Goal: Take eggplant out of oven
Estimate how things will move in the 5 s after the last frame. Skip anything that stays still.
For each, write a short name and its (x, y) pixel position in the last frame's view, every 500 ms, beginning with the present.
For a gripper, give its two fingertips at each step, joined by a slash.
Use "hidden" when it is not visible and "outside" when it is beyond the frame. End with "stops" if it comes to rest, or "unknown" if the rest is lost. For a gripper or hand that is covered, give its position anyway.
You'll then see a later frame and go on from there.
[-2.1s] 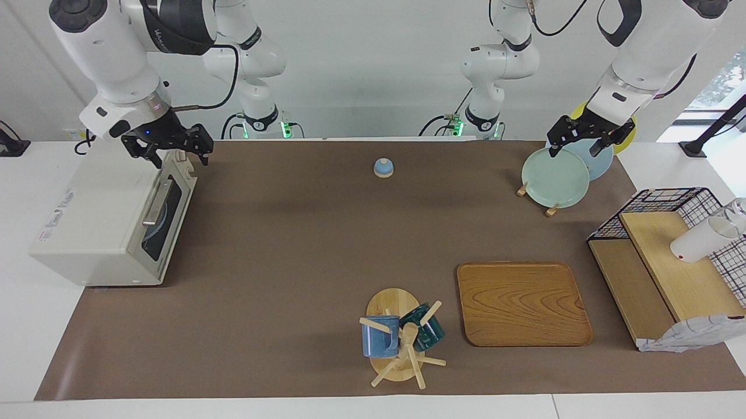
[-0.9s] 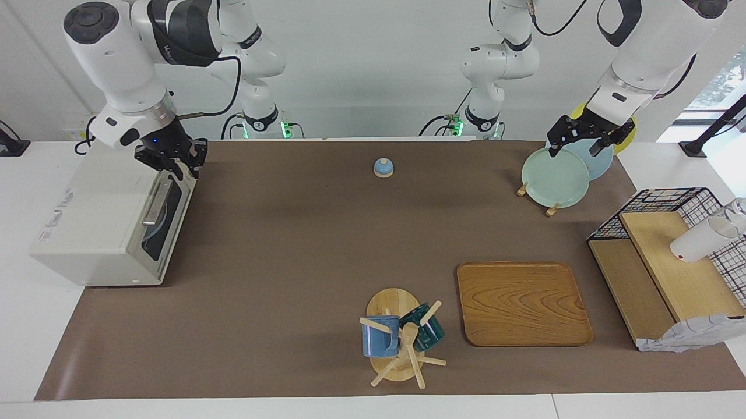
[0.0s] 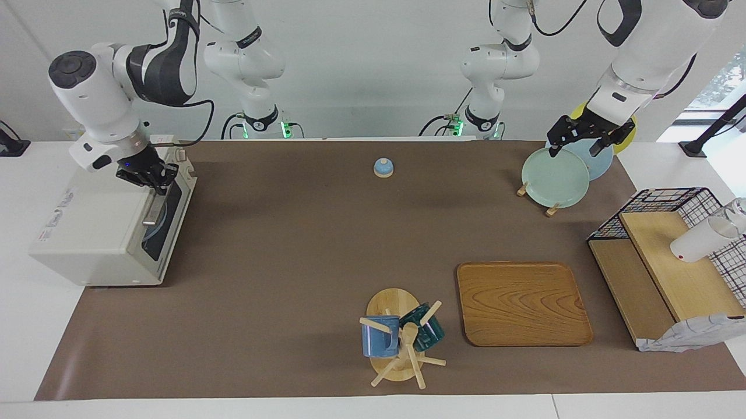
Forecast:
oven door with glass window: (167, 214) (169, 214) (182, 217) (200, 230) (203, 235) stops
light blue plate: (161, 218) (161, 218) (161, 218) (161, 218) (161, 219) (162, 220) (162, 220) (166, 221) (180, 226) (241, 216) (326, 205)
dark purple eggplant: hidden hidden (142, 223) (147, 225) (152, 226) (154, 226) (154, 226) (157, 227) (171, 232) (234, 224) (318, 213)
robot's right gripper: (162, 193)/(163, 193) (169, 195)/(169, 195) (202, 204)/(203, 204) (234, 230)/(234, 230) (238, 236)/(238, 236) (231, 231)/(234, 231) (199, 221)/(221, 219) (198, 224)/(214, 222) (205, 216)/(207, 216) (270, 206)/(271, 206) (362, 197)/(363, 197)

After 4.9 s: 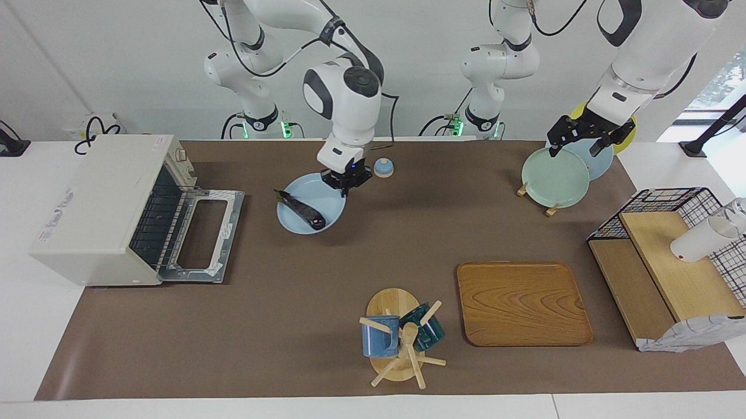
oven door with glass window: (203, 235) (203, 235) (203, 235) (203, 235) (203, 235) (203, 235) (203, 235) (201, 232) (183, 218) (177, 215) (175, 214)
light blue plate: (311, 203) (379, 215) (400, 223) stops
dark purple eggplant: (303, 211) (371, 222) (393, 228) (403, 222) stops
robot's left gripper: (555, 154)/(593, 153) (555, 154)/(593, 153) (555, 154)/(593, 153) (554, 154)/(592, 153) (553, 153)/(590, 153) (546, 152)/(584, 152) (517, 153)/(553, 149) (473, 167)/(501, 156) (431, 203)/(447, 183) (421, 227)/(433, 206) (408, 239)/(419, 218)
robot's right gripper: (342, 196)/(343, 196) (410, 209)/(411, 209) (428, 214)/(432, 214) (392, 216)/(400, 215) (287, 216)/(287, 216) (255, 231)/(255, 231) (243, 232)/(243, 232) (237, 228)/(238, 228) (200, 205)/(200, 205) (177, 189)/(179, 188) (192, 189)/(193, 188)

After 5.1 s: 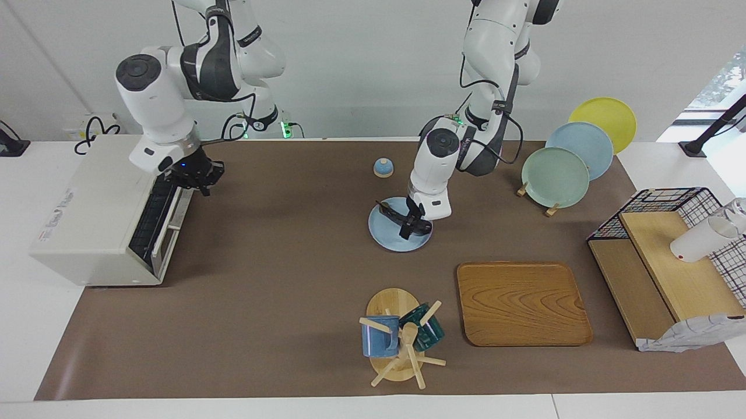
dark purple eggplant: (406, 220) (405, 221) (412, 220) (444, 228) (488, 251) (506, 279) (508, 288) stops
robot's left gripper: (406, 240)/(418, 219) (407, 237)/(414, 224) (408, 234)/(414, 226) (456, 238)/(464, 230) (493, 256)/(503, 251) (504, 294)/(515, 289) (504, 297)/(515, 294) (505, 302)/(517, 299) (519, 290)/(549, 282) (558, 217)/(591, 209) (555, 170)/(590, 164)
robot's right gripper: (204, 193)/(204, 193) (208, 203)/(208, 203) (176, 200)/(176, 200) (168, 179)/(170, 179) (165, 160)/(194, 155) (155, 162)/(197, 157) (151, 166)/(193, 163) (140, 163)/(182, 163) (138, 157)/(181, 156) stops

